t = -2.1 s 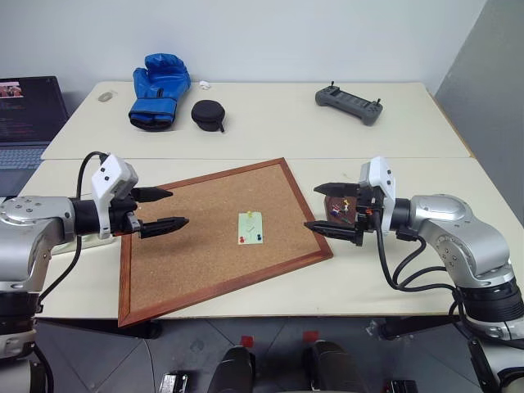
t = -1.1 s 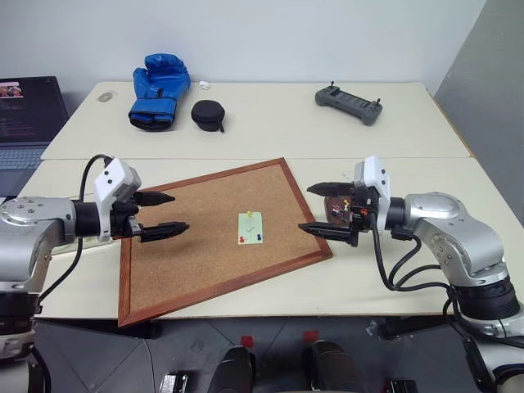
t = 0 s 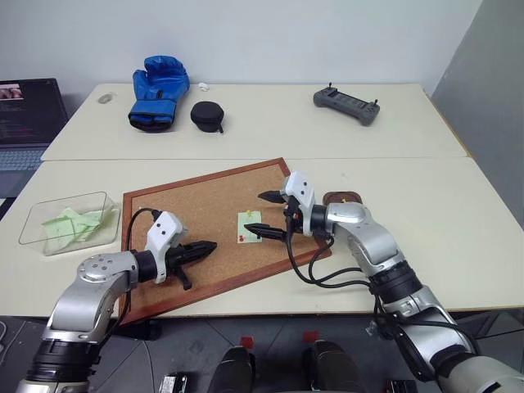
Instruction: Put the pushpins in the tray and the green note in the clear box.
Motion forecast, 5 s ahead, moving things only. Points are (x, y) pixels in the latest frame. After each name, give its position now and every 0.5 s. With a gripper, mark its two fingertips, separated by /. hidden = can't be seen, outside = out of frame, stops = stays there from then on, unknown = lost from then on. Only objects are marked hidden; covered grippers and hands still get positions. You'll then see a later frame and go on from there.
right gripper: (257, 196)/(243, 226) (252, 196)/(238, 222) (248, 199)/(234, 221) (243, 203)/(233, 218) (240, 208)/(238, 210) (241, 208)/(239, 210) (239, 205)/(237, 208) (240, 204)/(238, 207) (241, 204)/(240, 206) (242, 203)/(241, 206) (244, 200)/(243, 203)

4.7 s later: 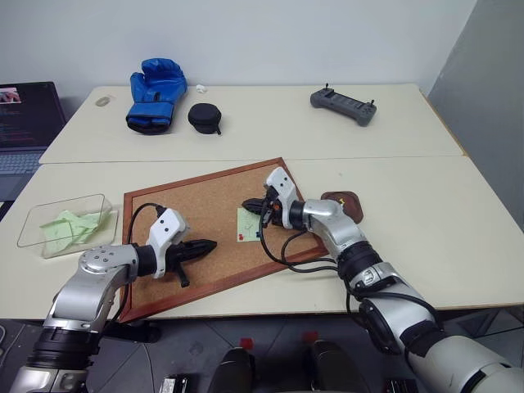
right gripper: (242, 202)/(242, 205) (246, 199)/(245, 201) (318, 178)/(317, 180) (334, 183)/(327, 188) (350, 188)/(338, 195) (323, 196)/(313, 207) (289, 212)/(283, 222) (255, 228)/(252, 237) (253, 225)/(252, 228) (270, 207)/(268, 210) (296, 202)/(294, 204)

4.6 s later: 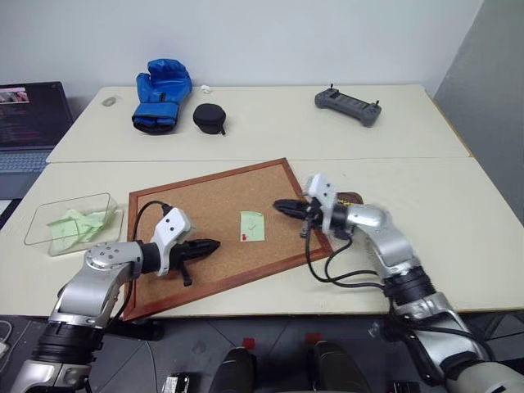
right gripper: (274, 203)/(273, 205) (302, 202)/(300, 204) (330, 201)/(327, 203) (343, 201)/(339, 203) (346, 201)/(340, 204) (347, 202)/(342, 205) (349, 199)/(342, 202) (352, 176)/(337, 185) (280, 209)/(271, 229) (253, 224)/(248, 240) (242, 230)/(240, 237)

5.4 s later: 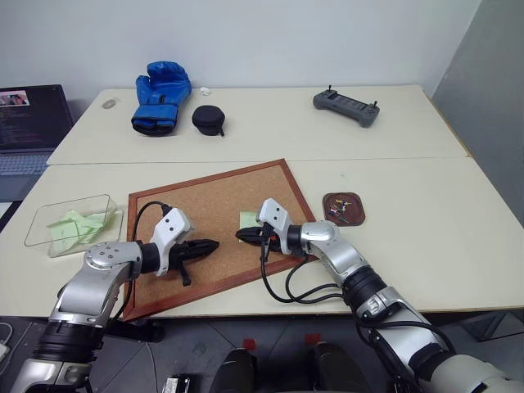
green note: (251, 227) (257, 206) (268, 197) (270, 204) (265, 208) (263, 208) (261, 209) (260, 210) (282, 216) (295, 221) (292, 222)
left gripper: (219, 242)/(219, 244) (222, 238)/(223, 242) (231, 214)/(230, 220) (250, 195)/(246, 202) (267, 204)/(262, 210) (270, 211)/(267, 215) (268, 210)/(266, 213) (266, 209)/(264, 212) (286, 215)/(286, 218) (299, 220)/(298, 223) (296, 221)/(296, 223)
right gripper: (236, 233)/(235, 236) (239, 208)/(238, 212) (250, 204)/(249, 208) (255, 220)/(255, 225) (252, 231)/(252, 235) (250, 231)/(250, 235) (249, 226)/(249, 230) (247, 218)/(248, 223) (331, 192)/(330, 194) (356, 198)/(354, 200) (351, 201)/(349, 204)

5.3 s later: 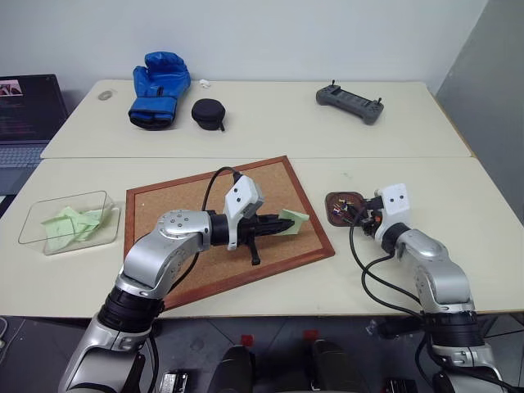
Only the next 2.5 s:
green note: (291, 222) (199, 201) (85, 176) (48, 194) (66, 223) (65, 224)
left gripper: (295, 221)/(294, 223) (202, 203)/(203, 204) (88, 180)/(90, 181) (29, 188)/(51, 185) (63, 200)/(114, 195) (129, 205)/(183, 202)
right gripper: (349, 204)/(346, 206) (324, 195)/(316, 206) (285, 187)/(279, 206) (279, 182)/(272, 204) (304, 187)/(292, 203) (337, 195)/(319, 205)

